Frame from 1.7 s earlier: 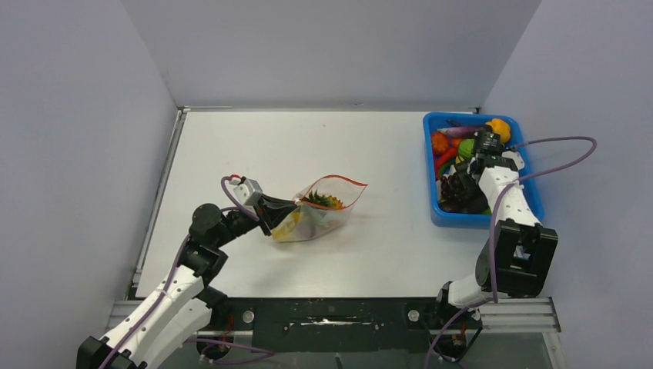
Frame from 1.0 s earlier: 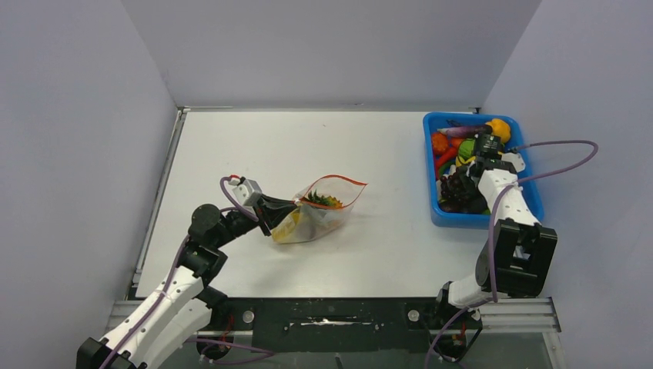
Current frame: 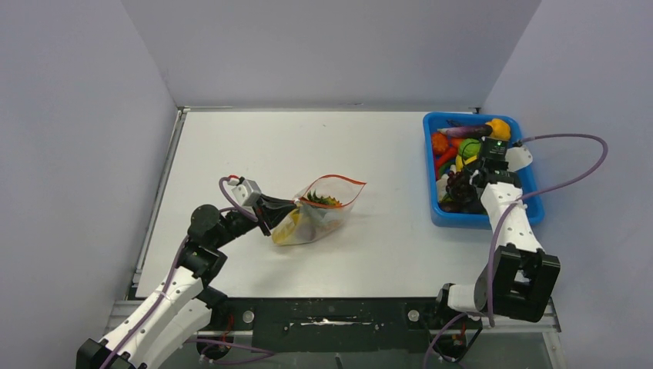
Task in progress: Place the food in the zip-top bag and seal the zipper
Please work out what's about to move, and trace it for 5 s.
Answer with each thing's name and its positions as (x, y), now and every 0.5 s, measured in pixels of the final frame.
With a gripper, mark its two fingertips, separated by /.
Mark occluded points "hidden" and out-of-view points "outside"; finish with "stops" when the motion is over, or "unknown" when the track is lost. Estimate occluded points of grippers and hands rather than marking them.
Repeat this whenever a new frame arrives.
clear zip-top bag with red zipper: (317, 212) (317, 210) (317, 209) (317, 209) (318, 211) (316, 213) (312, 215) (307, 215) stops
bunch of dark red grapes: (456, 186) (459, 177) (427, 157) (377, 157) (346, 171) (328, 184) (325, 190) (318, 193) stops
robot's right gripper: (472, 173)/(473, 174) (473, 163)/(474, 164) (434, 137)/(434, 138) (377, 142)/(377, 142) (346, 155)/(346, 155) (334, 172)/(334, 172) (324, 185)/(325, 185) (309, 201)/(309, 201) (315, 193)/(322, 187) (347, 167)/(354, 163) (340, 177)/(345, 172)

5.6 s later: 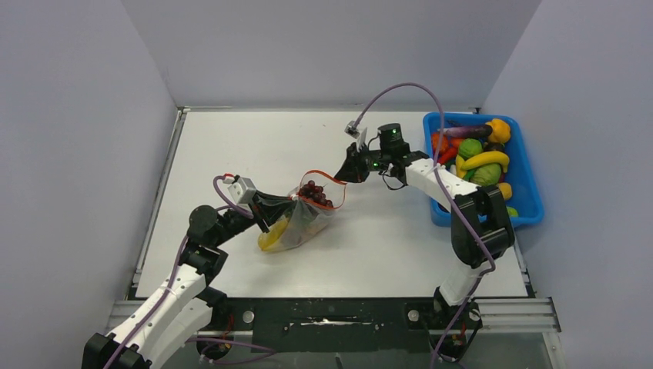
clear zip-top bag with red zipper: (303, 214) (303, 214) (303, 213) (307, 207) (312, 204) (315, 204) (314, 206) (312, 208) stops
robot's right gripper: (336, 177)/(336, 177) (338, 175)/(343, 168) (332, 184)/(333, 183) (345, 164)/(345, 164) (346, 172)/(349, 170) (358, 157)/(367, 155) (422, 138)/(433, 141) (475, 150)/(485, 159) (489, 155)/(495, 166) (484, 155)/(488, 164) (480, 155)/(483, 162)

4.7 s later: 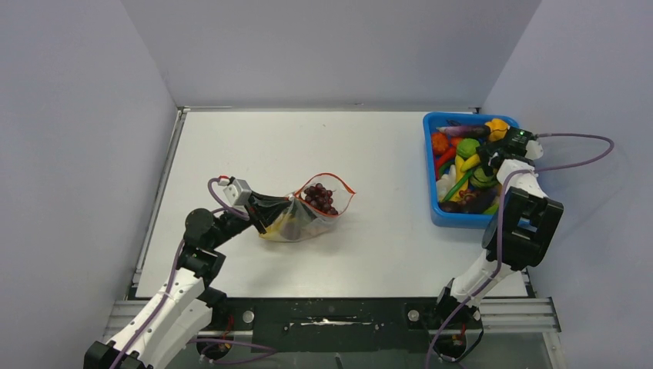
yellow banana: (482, 160) (470, 152) (458, 145) (433, 139) (379, 137) (332, 143) (317, 165) (312, 186) (318, 193) hidden hidden
robot's right gripper: (480, 154)/(483, 163) (480, 155)/(483, 163) (473, 146)/(477, 153) (425, 135)/(432, 137) (362, 145)/(369, 142) (325, 150)/(332, 148) (308, 184)/(314, 181) (305, 197)/(313, 194) (306, 206)/(318, 202) (310, 206)/(321, 202) (337, 194)/(351, 189)

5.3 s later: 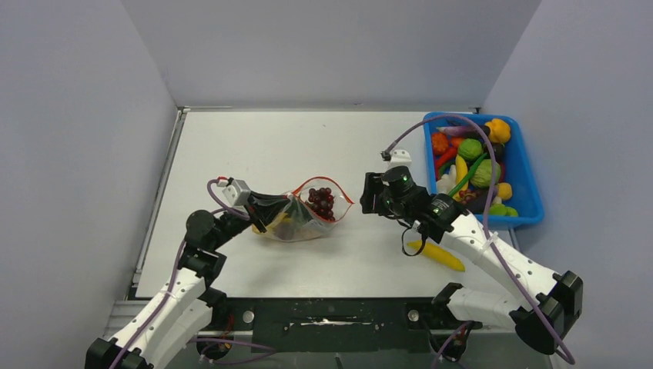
yellow banana: (438, 255) (435, 262) (436, 266) (437, 268) (440, 266) (444, 259) (433, 242) (397, 208) (372, 198) (342, 208) (325, 212)
robot's right gripper: (365, 200)/(381, 199) (398, 219)/(414, 227) (417, 232)/(428, 247) (426, 238)/(434, 256) (427, 241)/(434, 257) (425, 247)/(426, 249) (406, 236)/(407, 237) (386, 213)/(387, 214) (354, 202)/(355, 202) (341, 224)/(341, 224) (336, 233)/(335, 233)

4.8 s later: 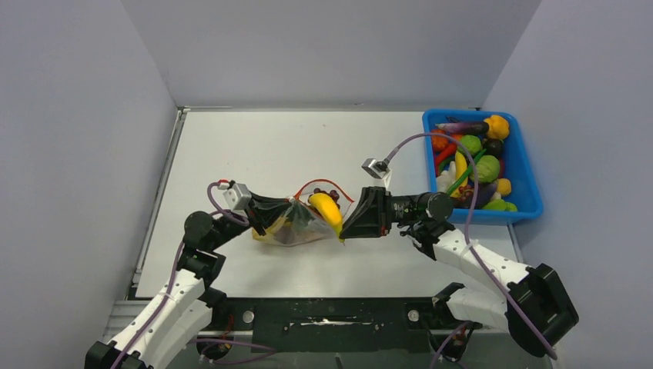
clear zip-top bag with red zipper: (304, 215) (303, 216) (302, 218) (299, 217) (296, 213) (295, 210) (292, 216) (290, 222) (291, 225) (313, 221) (318, 222)
bunch of dark red grapes: (324, 203) (324, 202) (324, 202) (317, 195) (312, 187) (313, 186) (309, 188) (305, 191) (311, 196) (335, 217) (343, 225)
yellow banana: (326, 212) (323, 212) (319, 212) (316, 204) (318, 200) (317, 195) (312, 197) (307, 200) (308, 205) (322, 208) (326, 211)
robot's left gripper: (290, 202)/(290, 202) (293, 206)/(293, 206) (294, 207)/(294, 207) (295, 209)/(295, 209) (292, 204)/(292, 204) (288, 204)/(288, 204) (290, 207)/(290, 207) (293, 212)/(293, 212) (293, 213)/(293, 213) (311, 199)/(311, 199) (308, 203)/(308, 203)
robot's right gripper: (339, 235)/(338, 235) (333, 229)/(333, 229) (329, 228)/(329, 228) (329, 211)/(329, 211) (334, 214)/(335, 214) (335, 203)/(335, 202) (332, 205)/(332, 204) (323, 205)/(323, 204) (316, 213)/(317, 212) (342, 218)/(343, 217) (336, 218)/(337, 217)

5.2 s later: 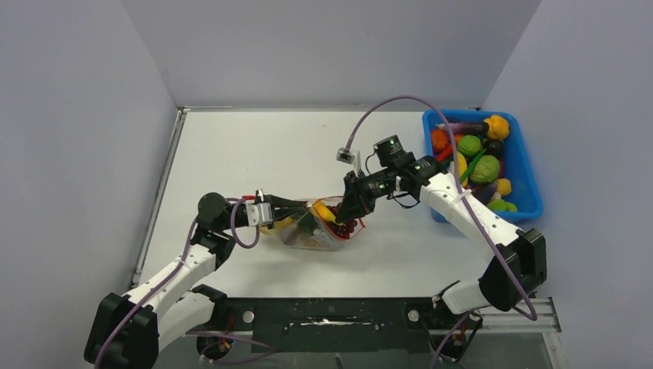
yellow banana: (325, 212) (325, 211) (323, 212) (321, 215) (322, 216) (323, 217) (323, 226) (323, 225) (323, 225) (327, 221) (333, 216)
robot's right gripper: (337, 220)/(337, 220) (339, 218)/(339, 217) (331, 211)/(332, 210) (330, 215)/(334, 212) (338, 198)/(343, 191) (324, 194)/(328, 184) (305, 210)/(307, 196) (304, 206)/(304, 204) (306, 206)/(306, 204) (314, 204)/(314, 202) (326, 203)/(326, 201)

